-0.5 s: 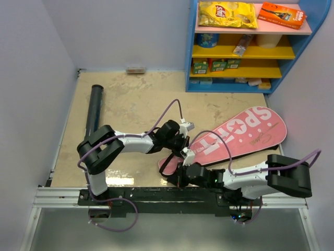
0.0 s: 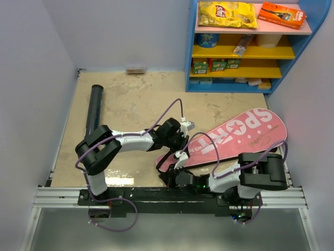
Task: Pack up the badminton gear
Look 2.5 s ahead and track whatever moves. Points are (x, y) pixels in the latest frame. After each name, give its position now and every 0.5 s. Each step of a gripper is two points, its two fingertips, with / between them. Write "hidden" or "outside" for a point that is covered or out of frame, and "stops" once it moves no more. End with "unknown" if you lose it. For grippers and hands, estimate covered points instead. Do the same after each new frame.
robot's left gripper: (190, 157)/(190, 157) (188, 155)/(188, 155) (188, 154)/(188, 154) (166, 135)/(167, 136) (136, 122)/(150, 124) (122, 110)/(141, 112)
robot's right gripper: (159, 176)/(159, 176) (153, 173)/(156, 172) (157, 169)/(168, 165) (168, 159)/(185, 155) (173, 134)/(192, 132) (176, 116)/(197, 114)

